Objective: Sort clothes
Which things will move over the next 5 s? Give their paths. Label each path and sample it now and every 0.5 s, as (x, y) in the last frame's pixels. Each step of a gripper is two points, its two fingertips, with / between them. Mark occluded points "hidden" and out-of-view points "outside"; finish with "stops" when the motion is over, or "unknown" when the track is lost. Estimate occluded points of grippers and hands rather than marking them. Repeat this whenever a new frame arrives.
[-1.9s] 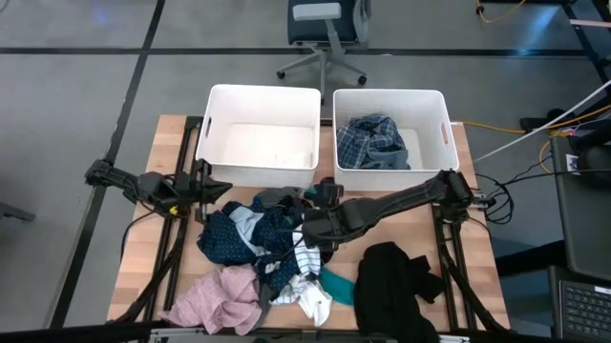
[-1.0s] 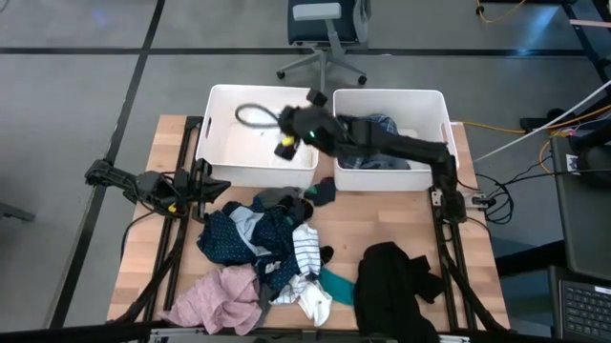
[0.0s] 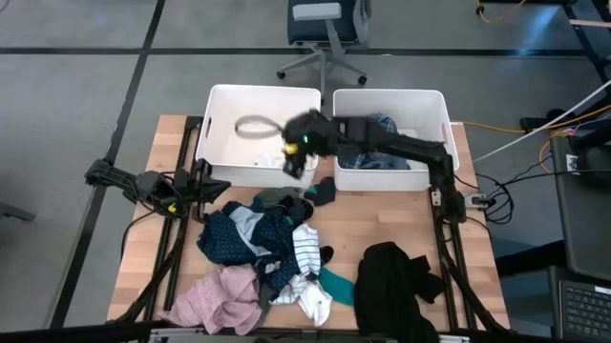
white sock: (313, 300) (313, 300) (313, 300) (313, 300) (312, 300) (311, 299) (313, 290) (316, 279) (317, 276) (318, 273) (319, 268)
white striped sock: (306, 251) (306, 251) (306, 251) (306, 251) (306, 251) (306, 250) (310, 246) (315, 240) stops
teal sock: (337, 286) (337, 286) (337, 286) (337, 286) (337, 286) (337, 286) hidden (346, 251) stops
robot's left gripper: (230, 184)/(230, 184) (238, 195)/(238, 195) (247, 201)/(247, 201) stops
robot's right gripper: (283, 153)/(291, 138) (310, 237)/(311, 220) (318, 298)/(317, 281) (318, 301)/(318, 284) (320, 298)/(320, 284) (320, 290)/(320, 289) (320, 286)/(320, 283) (332, 268)/(335, 253) (318, 271)/(320, 255) (318, 263)/(319, 254) (319, 258)/(319, 257)

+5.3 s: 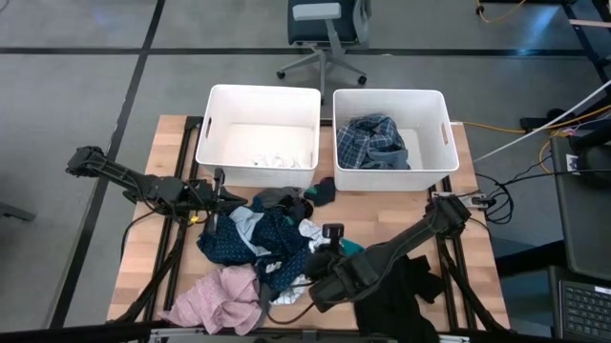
white sock: (320, 262) (308, 216) (290, 168) (288, 144) (298, 140) (295, 154) stops
robot's right gripper: (316, 249)/(316, 249) (309, 201)/(309, 200) (293, 139)/(293, 138) (294, 74)/(294, 74) (287, 105)/(288, 105) (280, 127)/(282, 123) (279, 143)/(286, 128) (305, 212)/(309, 194) (324, 255)/(326, 238) (324, 255)/(327, 240) (323, 247)/(327, 233)

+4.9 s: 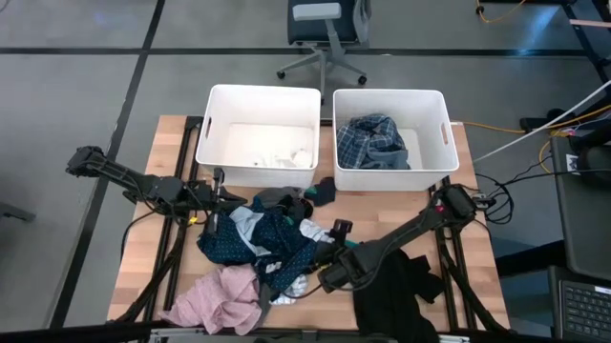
white striped sock: (322, 237) (319, 234) (317, 230) (310, 214) (299, 178) (287, 143) (284, 145) (289, 157) stops
robot's right gripper: (322, 248)/(326, 234) (325, 240)/(326, 235) (326, 233)/(326, 233) (314, 212)/(314, 211) (301, 167)/(302, 166) (288, 130)/(288, 129) (285, 128)/(285, 127) (281, 135)/(290, 123) (300, 177)/(307, 159) (317, 259)/(318, 239) (314, 288)/(313, 269)

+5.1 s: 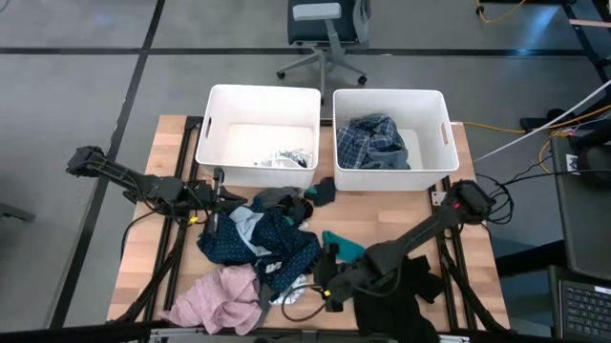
white striped sock: (287, 289) (287, 289) (287, 289) (286, 287) (284, 277) (268, 225) (266, 144) (278, 142) (290, 140) (297, 139) (297, 139)
robot's right gripper: (312, 289)/(312, 271) (302, 299)/(300, 281) (299, 289)/(298, 277) (299, 284)/(299, 282) (293, 273)/(293, 272) (279, 218)/(279, 217) (284, 137)/(284, 136) (292, 119)/(294, 116) (291, 132)/(299, 121) (310, 189)/(315, 175) (334, 246)/(336, 231)

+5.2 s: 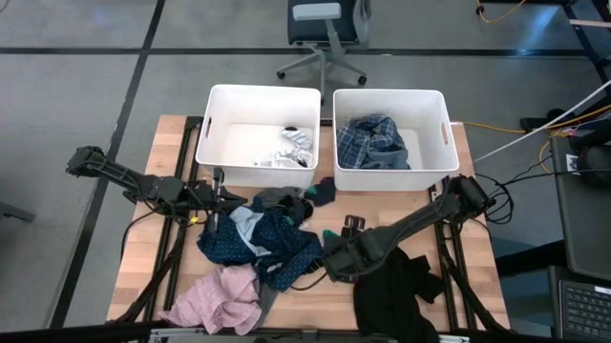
teal sock: (345, 248) (345, 248) (345, 248) (345, 247) (348, 244) (350, 243) (351, 243) stops
robot's right gripper: (339, 254)/(342, 239) (338, 257)/(341, 244) (306, 264)/(307, 250) (293, 278)/(292, 264) (293, 266)/(293, 259) (296, 256)/(296, 256) (299, 231)/(299, 230) (285, 248)/(288, 234) (289, 264)/(290, 244) (280, 259)/(282, 240) (283, 248)/(286, 231)

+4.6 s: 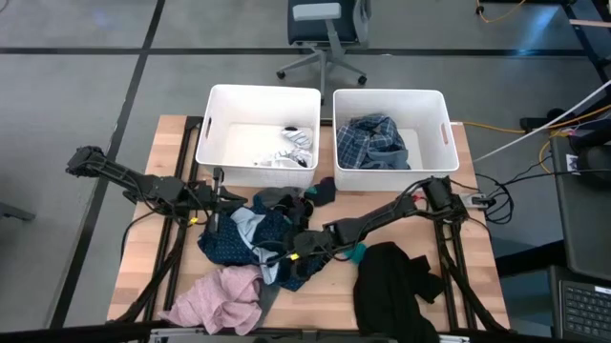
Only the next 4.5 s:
navy dotted shirt: (257, 241) (258, 238) (264, 235) (279, 224) (311, 191) (349, 150) (376, 122) (384, 113) (378, 126) (373, 139)
robot's right gripper: (279, 259)/(281, 240) (285, 246)/(287, 233) (289, 234)/(290, 233) (293, 213)/(293, 212) (319, 171)/(319, 170) (379, 112)/(380, 111) (431, 60)/(432, 60) (433, 56)/(434, 56) (399, 97)/(400, 97) (387, 126)/(388, 126)

